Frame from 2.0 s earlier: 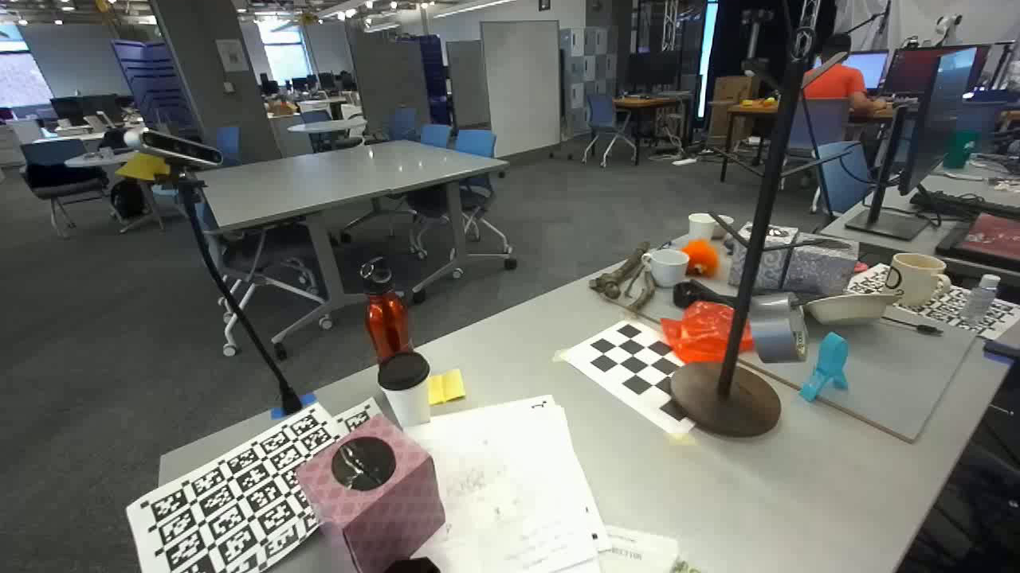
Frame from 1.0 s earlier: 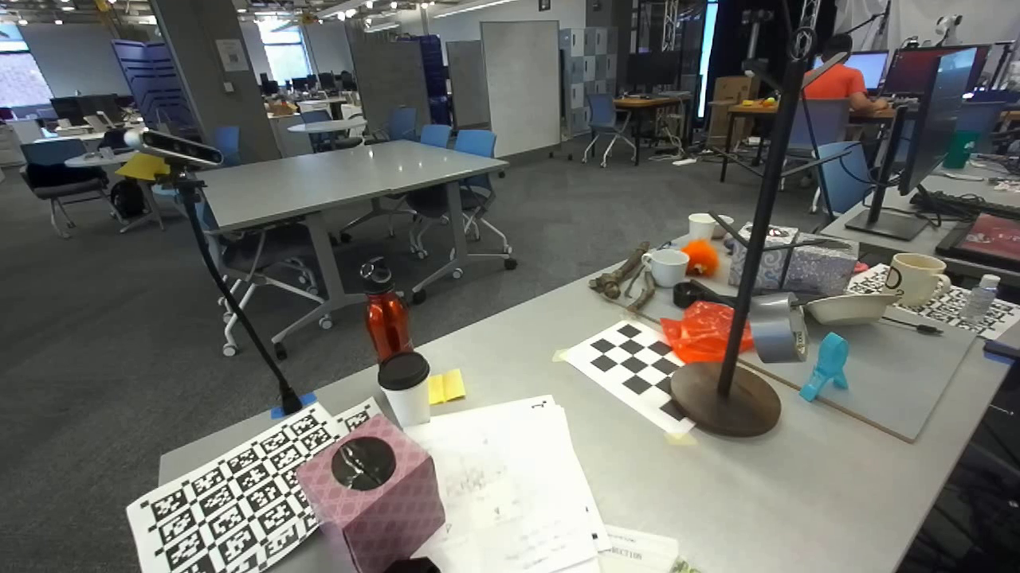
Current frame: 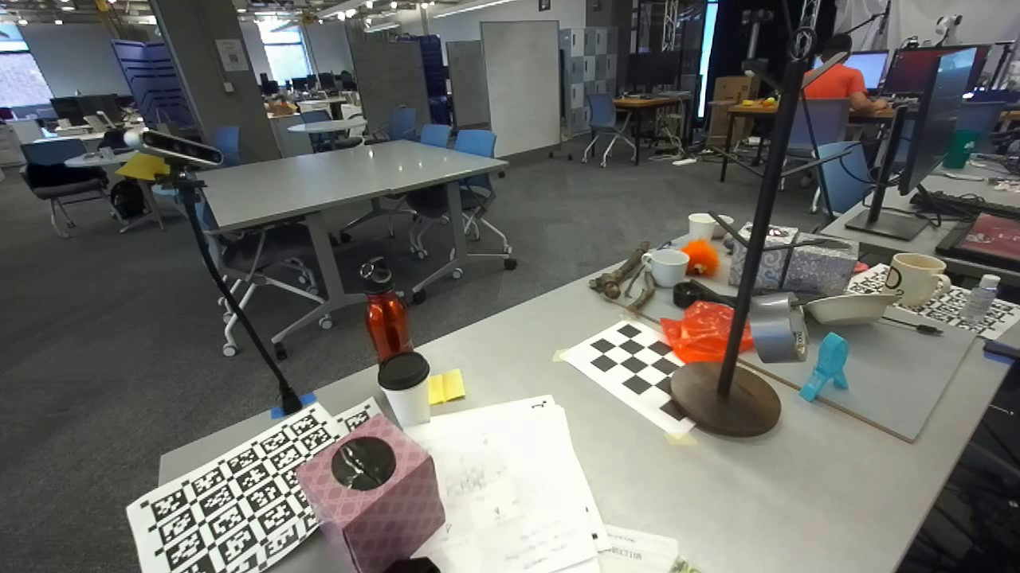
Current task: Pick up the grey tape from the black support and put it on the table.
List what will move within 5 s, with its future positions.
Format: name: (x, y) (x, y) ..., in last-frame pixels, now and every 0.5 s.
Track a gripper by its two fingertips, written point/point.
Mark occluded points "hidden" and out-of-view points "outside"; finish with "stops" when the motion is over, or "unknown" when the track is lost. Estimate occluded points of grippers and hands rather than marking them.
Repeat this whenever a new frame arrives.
gripper: outside outside outside outside outside (982, 347)/(943, 371) (938, 332)/(904, 347) (937, 330)/(904, 345) (934, 325)/(903, 340) (933, 302)/(919, 320) (936, 301)/(926, 319)

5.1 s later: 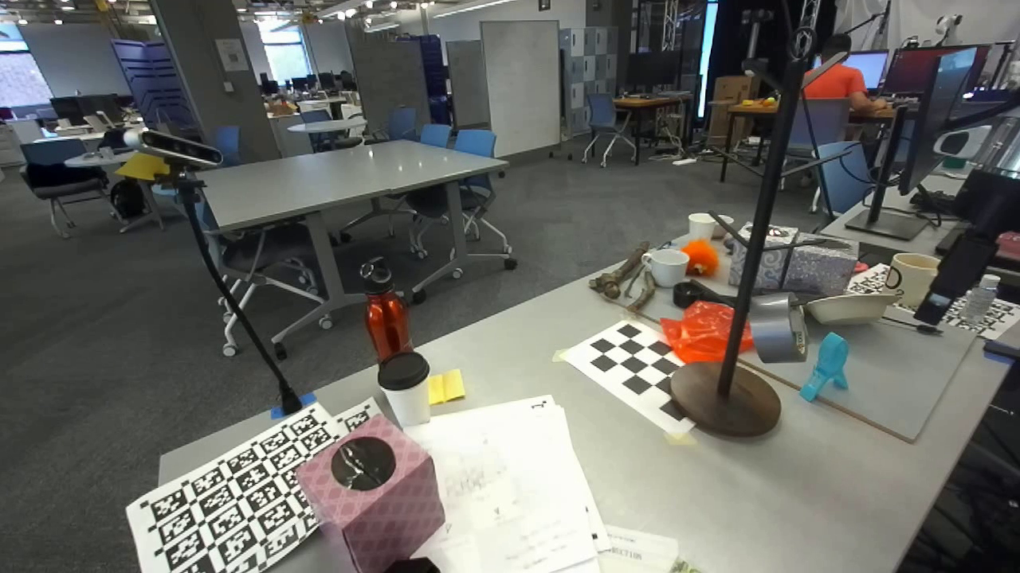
gripper: (935, 301)/(925, 319) (916, 300)/(915, 319) (886, 289)/(885, 307) (869, 298)/(860, 318) (866, 300)/(858, 320) (858, 296)/(851, 317) (855, 292)/(840, 311) (853, 300)/(838, 321) (846, 304)/(831, 325) (830, 300)/(815, 322) (817, 300)/(803, 321)

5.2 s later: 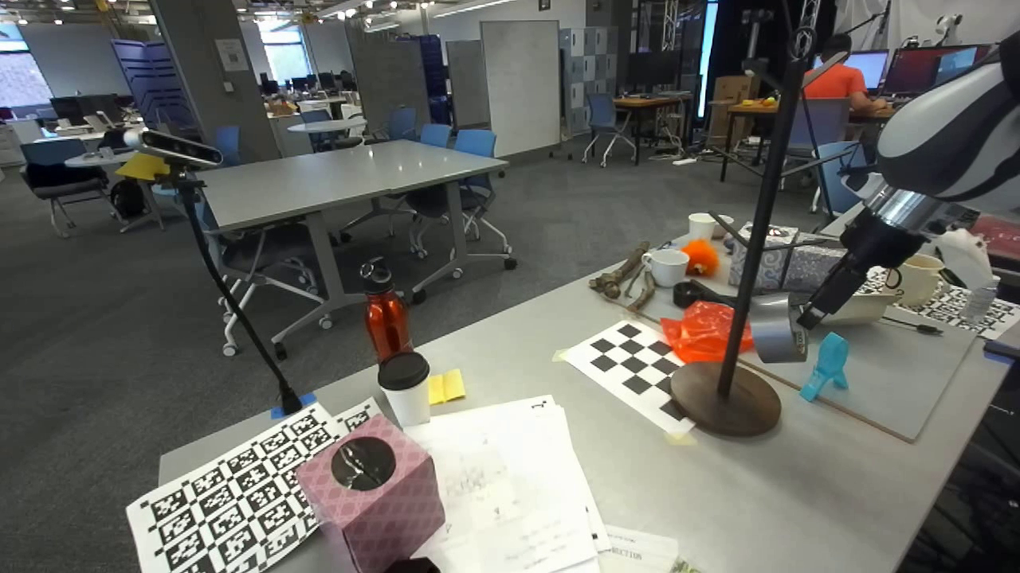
gripper: (815, 304)/(805, 324) (836, 310)/(831, 328) (832, 311)/(828, 328) (830, 309)/(826, 326) (811, 306)/(812, 325) (801, 318)/(804, 335) (793, 323)/(794, 329) (790, 316)/(791, 321) (790, 317)/(791, 321) (795, 315)/(796, 320) (798, 311)/(799, 316)

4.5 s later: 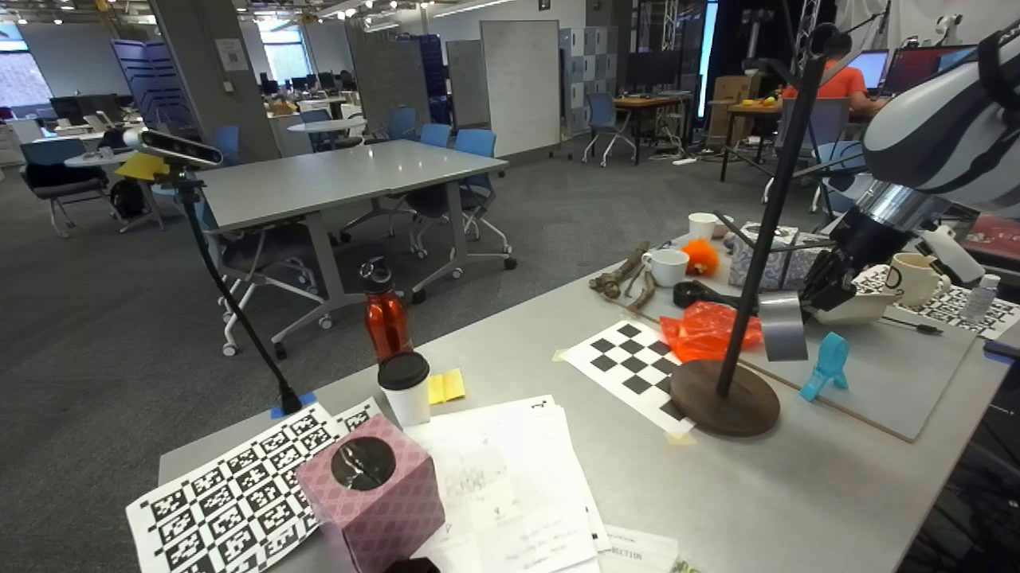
grey duct tape roll: (783, 326) (787, 323) (791, 319) (798, 313) (815, 311) (839, 308) (864, 305) (900, 323) (906, 351) (890, 380) (870, 410)
gripper: (796, 314)/(796, 320) (799, 311)/(800, 316) (802, 302)/(804, 307) (811, 296)/(812, 301) (824, 293)/(826, 299) (841, 288)/(843, 294) (873, 285)/(875, 292) (906, 300)/(909, 308) (911, 322)/(916, 331) (885, 348)/(892, 359) (863, 371)/(871, 382)

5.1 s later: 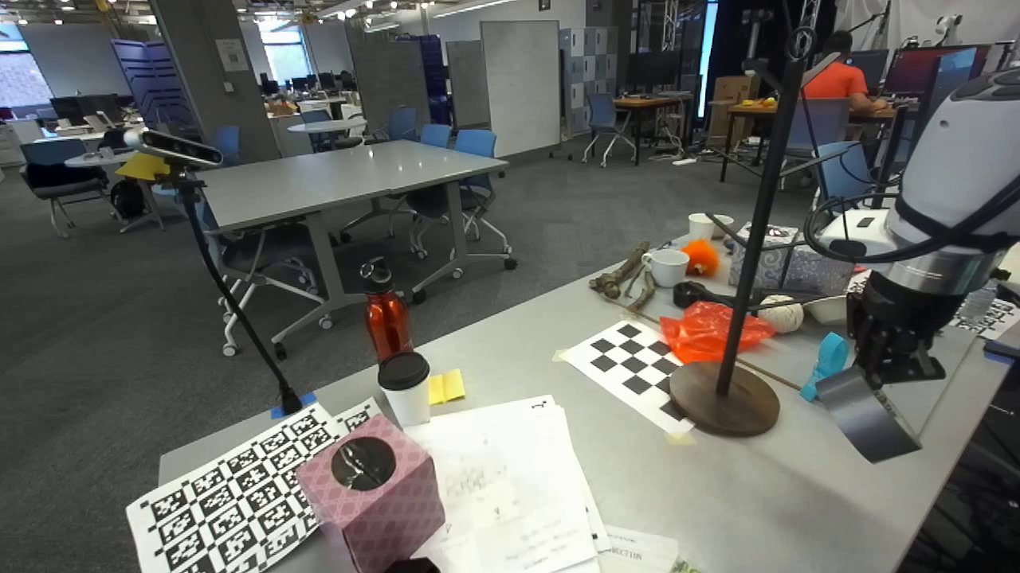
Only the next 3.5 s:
grey duct tape roll: (867, 414) (832, 432) (798, 450) (763, 467) (746, 474) stops
gripper: (859, 373)/(867, 384) (824, 388)/(830, 399) (784, 410)/(791, 421) (766, 410)/(776, 429) (756, 382)/(780, 431) (760, 347)/(783, 404) (792, 340)/(814, 404) (812, 341)/(833, 409)

